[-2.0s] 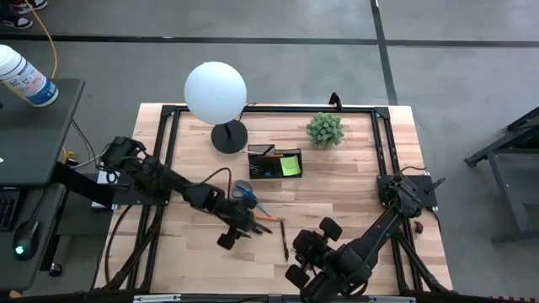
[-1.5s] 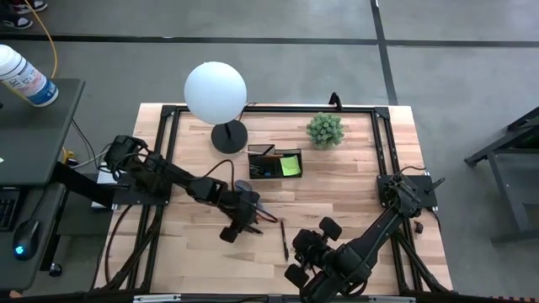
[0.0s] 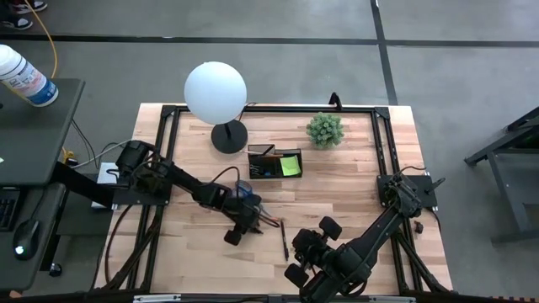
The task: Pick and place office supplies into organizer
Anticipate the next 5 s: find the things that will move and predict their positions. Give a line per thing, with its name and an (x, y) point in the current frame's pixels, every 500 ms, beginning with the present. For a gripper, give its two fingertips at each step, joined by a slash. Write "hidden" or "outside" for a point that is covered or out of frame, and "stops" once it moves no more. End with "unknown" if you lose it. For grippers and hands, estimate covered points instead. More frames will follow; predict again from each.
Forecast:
black pen: (246, 226) (246, 226) (245, 226) (244, 226) (244, 226) (249, 228) (260, 235) (265, 236) (267, 235) (265, 205) (267, 164)
robot's left gripper: (257, 228)/(254, 234) (255, 231)/(255, 232) (255, 229)/(255, 229) (247, 228)/(247, 228) (245, 223)/(243, 227) (248, 224)/(245, 228) (247, 233)/(244, 237) (245, 234)/(245, 235) (249, 231)/(249, 232) (257, 208)/(257, 208) (267, 159)/(267, 159)
robot's right gripper: (294, 242)/(298, 237) (294, 242)/(297, 237) (294, 242)/(297, 237) (294, 241)/(297, 237) (294, 241)/(297, 236) (294, 241)/(297, 236) (293, 240)/(297, 236) (293, 240)/(297, 236) (294, 241)/(297, 237) (301, 254)/(304, 249) (301, 254)/(304, 249)

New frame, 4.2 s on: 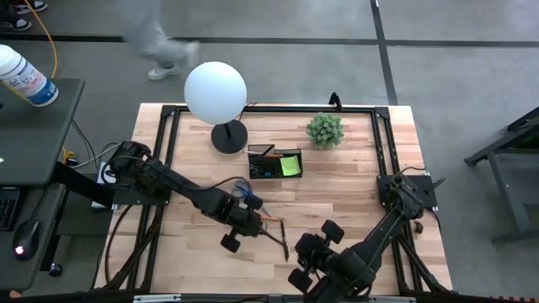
black pen: (268, 235) (264, 185) (270, 151) (272, 146) (271, 145) (269, 143) (268, 147) (266, 151) stops
robot's left gripper: (254, 228)/(254, 228) (260, 191)/(260, 191) (276, 147)/(276, 147) (276, 144)/(276, 144) (274, 137)/(274, 137) (272, 136)/(272, 136) (272, 136)/(273, 137) (271, 136)/(272, 138) (271, 164)/(271, 166) (255, 221)/(254, 222) (256, 235)/(254, 238)

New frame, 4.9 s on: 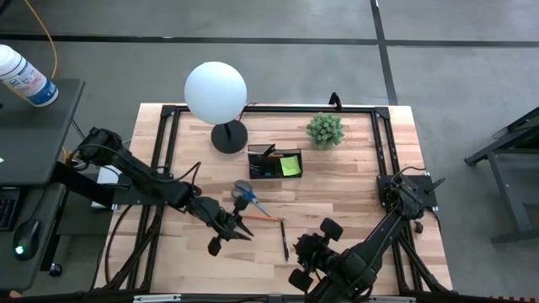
robot's left gripper: (253, 236)/(252, 238) (270, 236)/(269, 239) (272, 239)/(271, 240) (276, 230)/(272, 232) (287, 233)/(279, 237) (288, 236)/(279, 239) (292, 237)/(285, 240) (289, 240)/(283, 242) (289, 238)/(284, 240) (285, 237)/(284, 238) (284, 229)/(284, 229)
robot's right gripper: (295, 244)/(298, 239) (303, 257)/(306, 252) (308, 265)/(312, 260) (305, 259)/(309, 255) (305, 258)/(309, 254) (304, 261)/(308, 257) (303, 261)/(306, 257) stops

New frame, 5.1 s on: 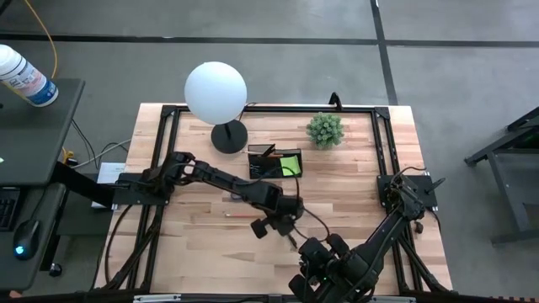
black pen: (286, 233) (286, 233) (286, 233) (286, 233) (286, 233) (287, 228) (288, 213) (301, 192) (300, 153) (288, 146) (277, 141)
robot's left gripper: (284, 227)/(284, 227) (282, 224)/(281, 225) (285, 225)/(280, 228) (286, 226)/(281, 229) (282, 227)/(281, 228) (282, 224)/(282, 224) (283, 210)/(283, 210) (295, 190)/(295, 190) (295, 153)/(295, 153) (284, 137)/(284, 137) (276, 148)/(276, 148)
robot's right gripper: (301, 264)/(305, 260) (301, 263)/(304, 259) (301, 263)/(304, 259) (300, 263)/(304, 259) (301, 262)/(305, 258) (301, 263)/(305, 259) (309, 275)/(312, 270) (310, 273)/(314, 269) (309, 270)/(313, 266) (309, 265)/(313, 261) (306, 261)/(310, 257)

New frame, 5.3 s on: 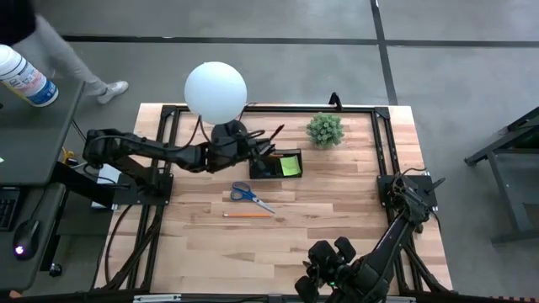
black pen: (272, 139) (266, 136) (264, 136) (267, 141) (269, 144) (268, 147) (267, 150) stops
robot's left gripper: (270, 142)/(270, 142) (265, 140)/(265, 140) (263, 141)/(263, 141) (265, 145)/(265, 145) (268, 147)/(268, 147) (267, 147)/(269, 149) (266, 145)/(269, 149) (267, 141)/(269, 146) (245, 191)/(244, 196) (235, 194)/(234, 199) (235, 198)/(234, 203)
robot's right gripper: (305, 261)/(309, 257) (304, 262)/(308, 258) (303, 261)/(307, 257) (303, 260)/(307, 256) (302, 260)/(306, 256) (302, 260)/(306, 256) (301, 259)/(305, 255) (303, 257)/(307, 253) (299, 251)/(303, 247) (295, 244)/(299, 239) (295, 243)/(298, 239)

